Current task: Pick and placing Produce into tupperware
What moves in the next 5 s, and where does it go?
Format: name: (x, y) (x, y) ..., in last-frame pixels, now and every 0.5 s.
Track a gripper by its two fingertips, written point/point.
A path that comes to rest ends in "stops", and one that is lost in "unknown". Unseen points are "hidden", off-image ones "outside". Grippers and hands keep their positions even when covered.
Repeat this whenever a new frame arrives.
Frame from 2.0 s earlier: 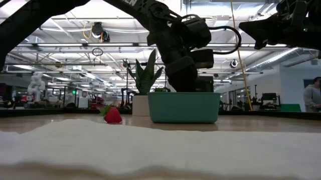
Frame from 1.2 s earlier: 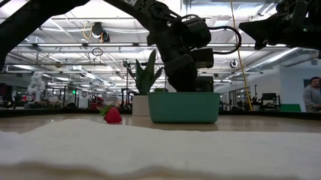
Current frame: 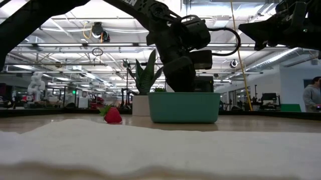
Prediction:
robot's left gripper: (196, 112)/(194, 112) (199, 103)/(199, 102) (199, 90)/(197, 88) (200, 89)/(199, 89) (188, 87)/(188, 87) (184, 62)/(184, 62) (157, 9)/(157, 9) outside (112, 18)/(112, 18) (108, 38)/(108, 38) (105, 49)/(105, 49)
robot's right gripper: (239, 29)/(239, 29) (239, 30)/(239, 30) (239, 30)/(239, 30) (239, 30)/(239, 30) (239, 30)/(239, 30) (238, 31)/(238, 31) (238, 31)/(238, 31) (238, 30)/(238, 30) (241, 22)/(241, 22) stops

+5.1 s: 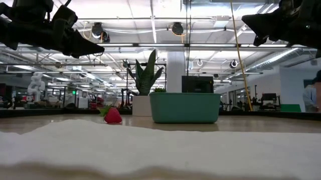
red strawberry: (112, 115) (112, 115) (112, 115) (112, 115) (112, 115) (112, 115) (112, 115) (112, 115) (114, 115) (113, 115) (116, 90)
robot's left gripper: (105, 49)/(105, 49) (104, 52)/(104, 52) (113, 47)/(113, 46) (115, 67)/(114, 66) (115, 87)/(109, 82) (117, 103)/(109, 100) (118, 118)/(110, 117) (119, 122)/(111, 123) (118, 122)/(113, 123) (118, 121)/(112, 123) (122, 97)/(117, 97)
robot's right gripper: (242, 20)/(242, 20) (244, 12)/(244, 12) (243, 15)/(243, 15) (243, 17)/(243, 17) stops

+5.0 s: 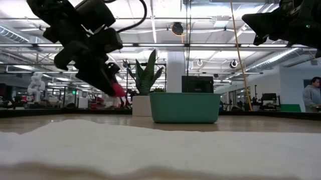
red strawberry: (116, 90) (118, 60) (109, 45) (100, 30) (115, 21) (137, 14) (167, 19) (177, 44) (188, 41) (173, 69) (179, 84)
robot's left gripper: (122, 97)/(117, 97) (124, 66)/(119, 65) (117, 34)/(112, 31) (108, 33)/(103, 30) (112, 24)/(108, 19) (144, 17)/(140, 11) (173, 23)/(170, 16) (180, 49)/(179, 42) (191, 47)/(188, 39) (175, 76)/(171, 71) (181, 91)/(176, 86)

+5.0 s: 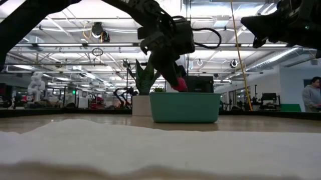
robot's left gripper: (181, 91)/(176, 86) (181, 96)/(173, 95) (179, 87)/(172, 84) (179, 96)/(171, 93) (180, 104)/(172, 103) (180, 105)/(170, 105) (178, 108)/(168, 107) (183, 107)/(173, 107) stops

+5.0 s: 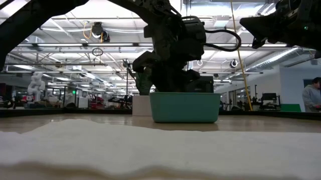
teal plastic container: (185, 107) (185, 107) (185, 107) (184, 107) (182, 107) (180, 107) (175, 107) (170, 107) stops
robot's left gripper: (182, 107)/(173, 106) (179, 108)/(170, 107) (176, 108)/(167, 108) (176, 112)/(166, 111) (176, 114)/(166, 113) (176, 121)/(161, 120) (175, 120)/(161, 121) (177, 116)/(163, 119) (179, 113)/(166, 116) (180, 84)/(169, 88) (161, 50)/(160, 50)
robot's right gripper: (240, 23)/(240, 23) (240, 24)/(240, 24) (239, 25)/(239, 25) (240, 25)/(240, 25) (239, 25)/(239, 25) (239, 27)/(239, 27) (239, 31)/(239, 31) (238, 34)/(238, 34) stops

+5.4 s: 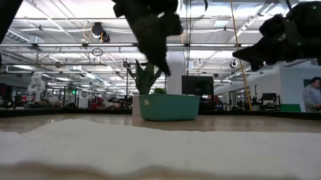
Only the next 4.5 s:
teal plastic container: (169, 107) (169, 107) (169, 107) (169, 107) (174, 107) stops
robot's left gripper: (170, 76)/(170, 76) (156, 78)/(156, 78) (140, 99)/(140, 99) (140, 103)/(140, 103) (143, 102)/(143, 102) (142, 103)/(142, 103) (146, 99)/(146, 99) (145, 106)/(145, 106) (148, 104)/(148, 104) (148, 104)/(148, 104)
robot's right gripper: (234, 54)/(234, 54) (229, 54)/(229, 54) (228, 57)/(228, 57) (228, 57)/(228, 57) (228, 58)/(228, 58) (228, 68)/(228, 68) (219, 81)/(219, 81) (202, 91)/(202, 91) (197, 98)/(197, 98) (195, 96)/(195, 96)

